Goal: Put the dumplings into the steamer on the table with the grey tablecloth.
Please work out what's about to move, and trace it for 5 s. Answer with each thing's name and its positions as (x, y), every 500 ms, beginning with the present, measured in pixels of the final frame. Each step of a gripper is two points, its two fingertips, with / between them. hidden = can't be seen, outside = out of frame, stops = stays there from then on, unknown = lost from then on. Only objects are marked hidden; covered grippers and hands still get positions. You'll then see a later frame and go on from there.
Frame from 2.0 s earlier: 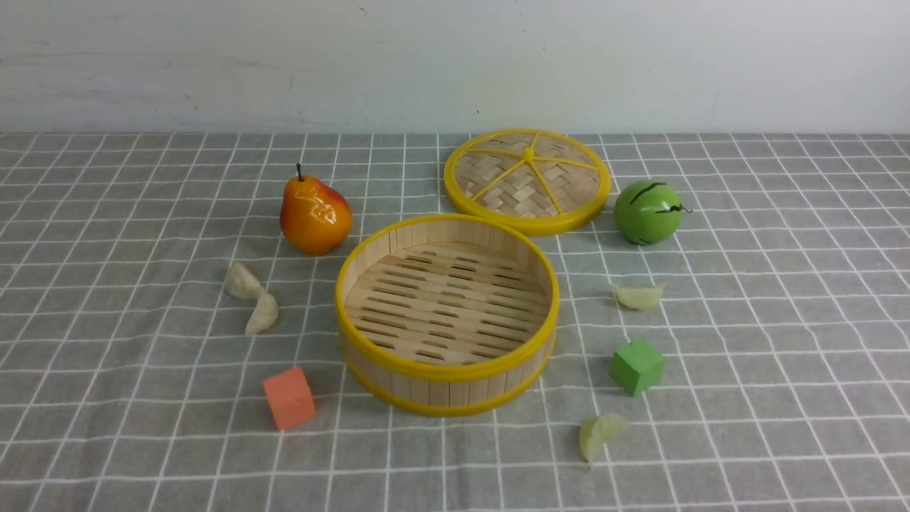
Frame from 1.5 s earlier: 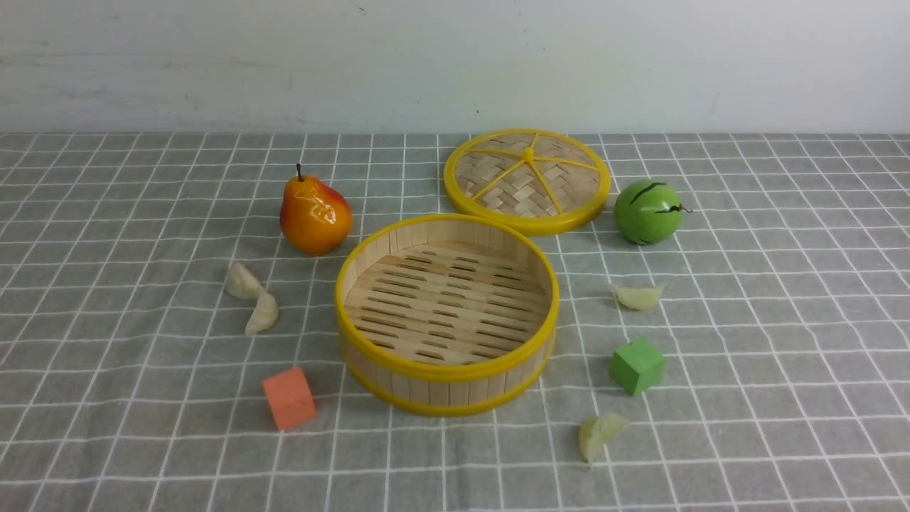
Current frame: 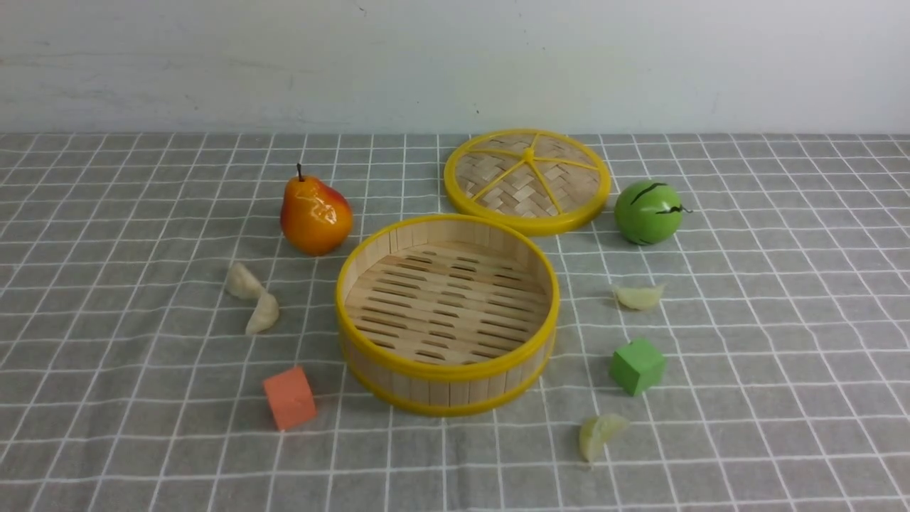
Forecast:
white dumpling: (243, 282) (243, 282) (243, 282) (241, 278) (279, 277) (380, 284) (423, 283) stops
white dumpling: (263, 313) (263, 313) (263, 313) (263, 313) (263, 313) (263, 313) (263, 313) (258, 313) (254, 313) (321, 282) (407, 260)
robot's left gripper: outside (156, 217)/(156, 217) (225, 238)/(255, 228) (236, 285)/(267, 276) (289, 177)/(314, 175) (420, 283)/(444, 287) (294, 186)/(349, 192) (216, 320)/(262, 314) (242, 301)/(284, 301) (256, 258)/(277, 258) (469, 266)/(491, 266)
robot's right gripper: outside (862, 437)/(864, 437) (801, 425)/(804, 425) (798, 423)/(802, 422) (797, 416)/(803, 415) (797, 415)/(803, 414) (795, 421)/(804, 418) (794, 417)/(804, 414) stops

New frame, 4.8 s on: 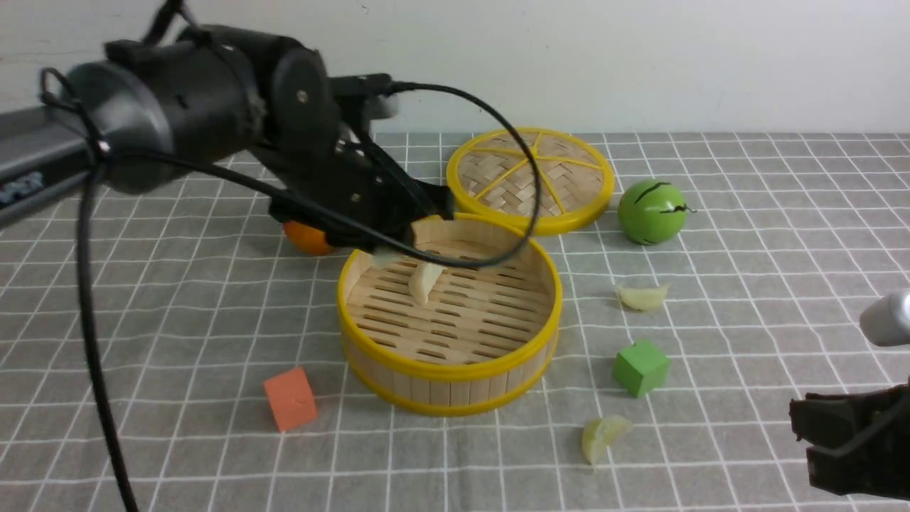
white dumpling: (388, 252) (436, 273) (473, 290) stops
pale green dumpling: (640, 297) (640, 297) (640, 297) (640, 297) (640, 297) (641, 298) (600, 297) (390, 283) (393, 308) (396, 327) (399, 321)
robot's left gripper: (396, 245)/(419, 244) (481, 287)/(501, 288) (461, 217)/(511, 220) (286, 190)/(291, 191) (115, 431)/(115, 431) outside outside outside outside stops
robot's right gripper: (790, 416)/(804, 413) (789, 416)/(805, 412) (777, 422)/(803, 417) (667, 329)/(708, 320) (632, 316)/(658, 295) (616, 307)/(641, 287) (618, 284)/(636, 276) (361, 276)/(382, 278) (362, 320)/(382, 322) (375, 319)/(402, 320) (385, 249)/(437, 246)

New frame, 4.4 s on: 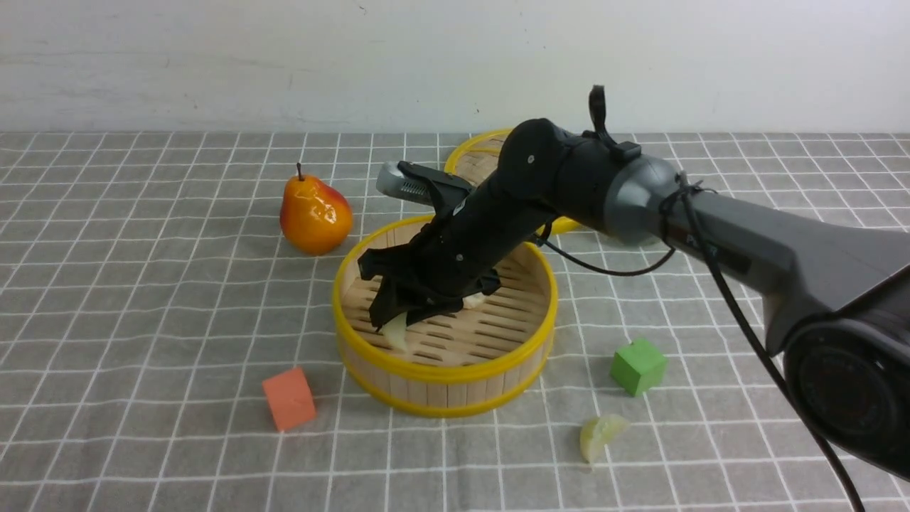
pale green dumpling: (600, 435) (600, 435) (600, 435) (599, 437) (603, 416) (534, 337) hidden (444, 327) stops
robot's right gripper: (375, 319)/(396, 321) (376, 281)/(427, 280) (537, 336)/(595, 319) (575, 420)/(637, 419) (581, 443)/(610, 440) (522, 300)/(544, 296) (427, 329)/(447, 325) (424, 301)/(469, 287) outside outside (794, 437)/(796, 435)

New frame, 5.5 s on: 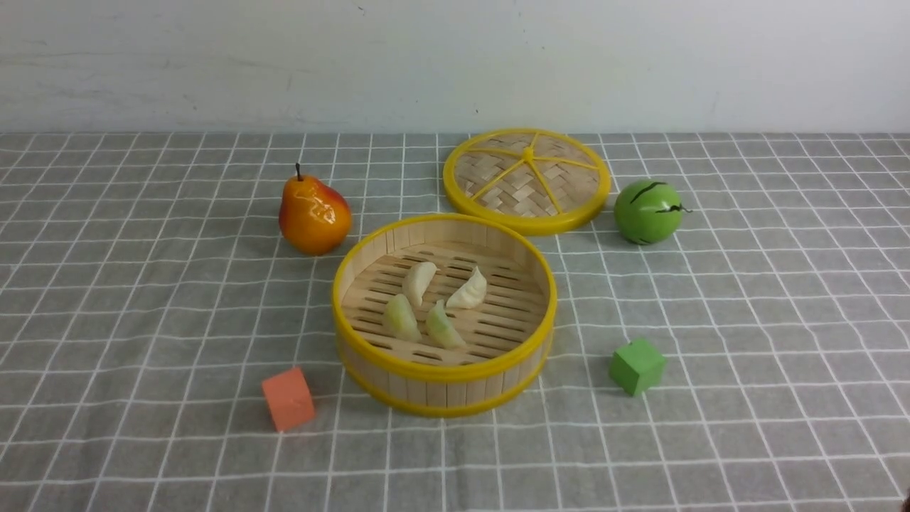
robot's right gripper: (909, 497)/outside outside outside outside outside outside outside outside stops

